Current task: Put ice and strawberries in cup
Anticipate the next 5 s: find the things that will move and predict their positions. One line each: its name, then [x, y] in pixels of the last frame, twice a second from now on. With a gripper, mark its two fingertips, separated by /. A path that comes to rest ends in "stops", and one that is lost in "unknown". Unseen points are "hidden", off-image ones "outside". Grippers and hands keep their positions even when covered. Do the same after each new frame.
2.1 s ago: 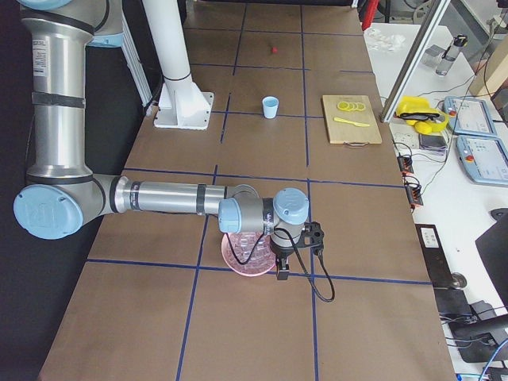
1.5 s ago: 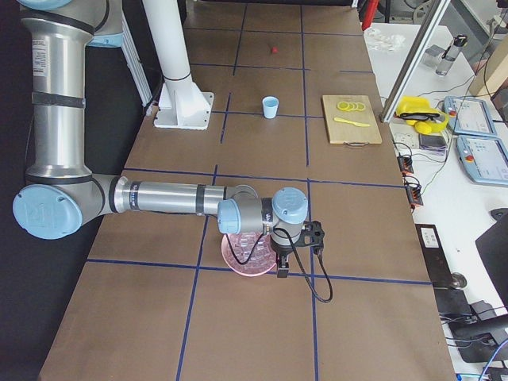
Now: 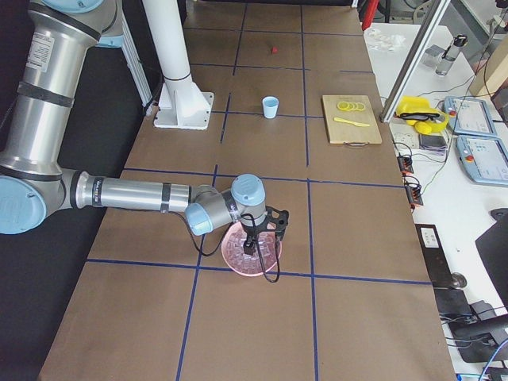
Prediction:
clear ice cube: [238, 248] [238, 248] [238, 248] [238, 248] [238, 248] [239, 246] [241, 238] [243, 230] [257, 193] [267, 155] [268, 131]
robot's right gripper: [260, 226]/[253, 248] [250, 227]/[241, 248] [245, 229]/[235, 246] [245, 231]/[237, 246] [247, 233]/[239, 248] [247, 235]/[239, 248] [245, 239]/[241, 245] [249, 228]/[245, 234] [264, 187]/[262, 193] [273, 129]/[270, 135] [271, 97]/[269, 102]

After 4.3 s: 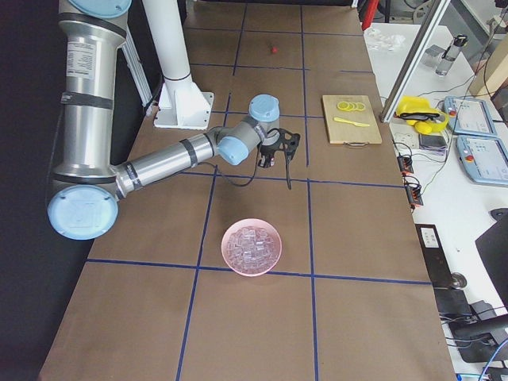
clear ice cube: [267, 165] [268, 141] [269, 116] [270, 98] hidden hidden hidden hidden hidden hidden hidden
robot's right gripper: [272, 152]/[269, 158] [272, 104]/[269, 109] [273, 93]/[270, 97] [273, 94]/[270, 98] [273, 94]/[267, 103] [281, 106]/[274, 117] [274, 151]/[270, 168] [263, 200]/[265, 221] [255, 230]/[261, 253] [252, 235]/[257, 257] [248, 239]/[252, 260]

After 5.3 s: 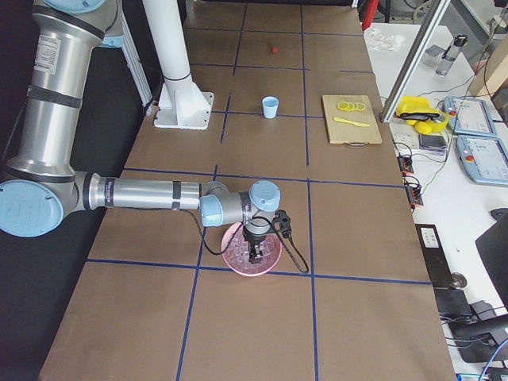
clear ice cube: [256, 259] [256, 254] [255, 250] [255, 236] [256, 190] [257, 144] [258, 105] [261, 103] [264, 100] hidden hidden
robot's right gripper: [247, 241]/[252, 260] [245, 243]/[250, 261] [246, 250]/[248, 255] [250, 234]/[251, 240] [254, 189]/[254, 195] [259, 134]/[258, 138] [260, 102]/[258, 106] [264, 97]/[262, 100] [268, 98]/[266, 102] [271, 94]/[265, 104] [276, 104]/[269, 119]

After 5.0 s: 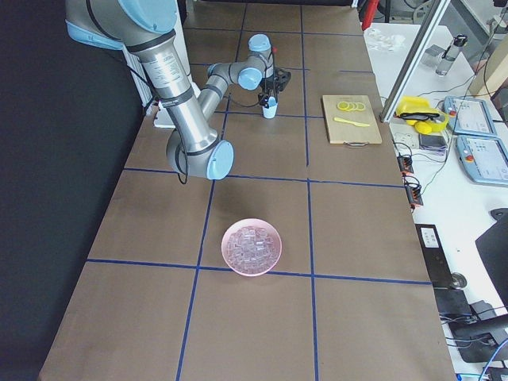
clear ice cube: [264, 255] [264, 255] [264, 255] [264, 255] [264, 255] [264, 255] [263, 251] [262, 246] [262, 219] [264, 172] [266, 124]
robot's right gripper: [276, 104]/[269, 119] [279, 140]/[274, 157] [268, 186]/[268, 207] [257, 219]/[263, 242] [261, 235]/[266, 259] [261, 231]/[265, 255] [257, 235]/[260, 255] [257, 243]/[258, 249] [268, 214]/[268, 220] [279, 160]/[278, 165] [273, 115]/[272, 119]

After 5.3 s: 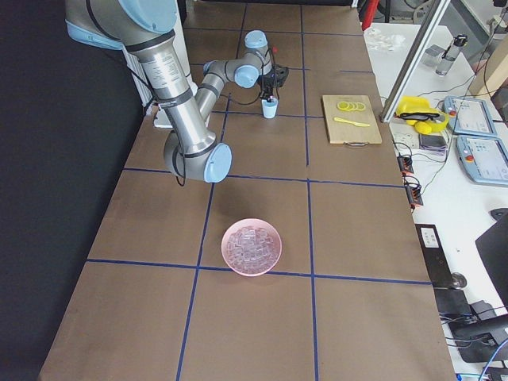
robot's left gripper: outside outside outside outside [267, 5]/[265, 10] [272, 29]/[270, 37] [276, 41]/[274, 50] [275, 46]/[274, 54] [274, 46]/[273, 54] [273, 50]/[273, 53] [273, 51]/[273, 53]
robot's right gripper: [270, 99]/[269, 103] [269, 93]/[267, 97] [267, 94]/[264, 99] [274, 93]/[270, 101] [278, 111]/[273, 128] [278, 139]/[275, 159] [276, 146]/[274, 166] stops

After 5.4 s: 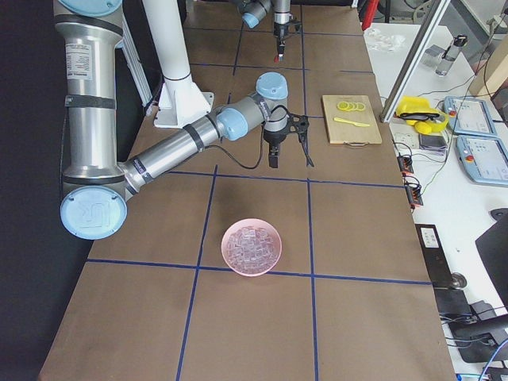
robot's left gripper: [277, 62]/[277, 64] [273, 84]/[274, 85] [270, 93]/[271, 94] [270, 93]/[272, 95] [272, 87]/[274, 89] [279, 57]/[279, 59] [286, 21]/[284, 24] outside outside outside outside
robot's right gripper: [277, 146]/[275, 167] [278, 147]/[276, 168] [278, 147]/[276, 168] [278, 147]/[276, 168] [280, 149]/[277, 170] [287, 170]/[287, 192] [291, 196]/[294, 220] [296, 215]/[299, 240] [295, 219]/[299, 244] [291, 225]/[294, 251] [283, 229]/[285, 255]

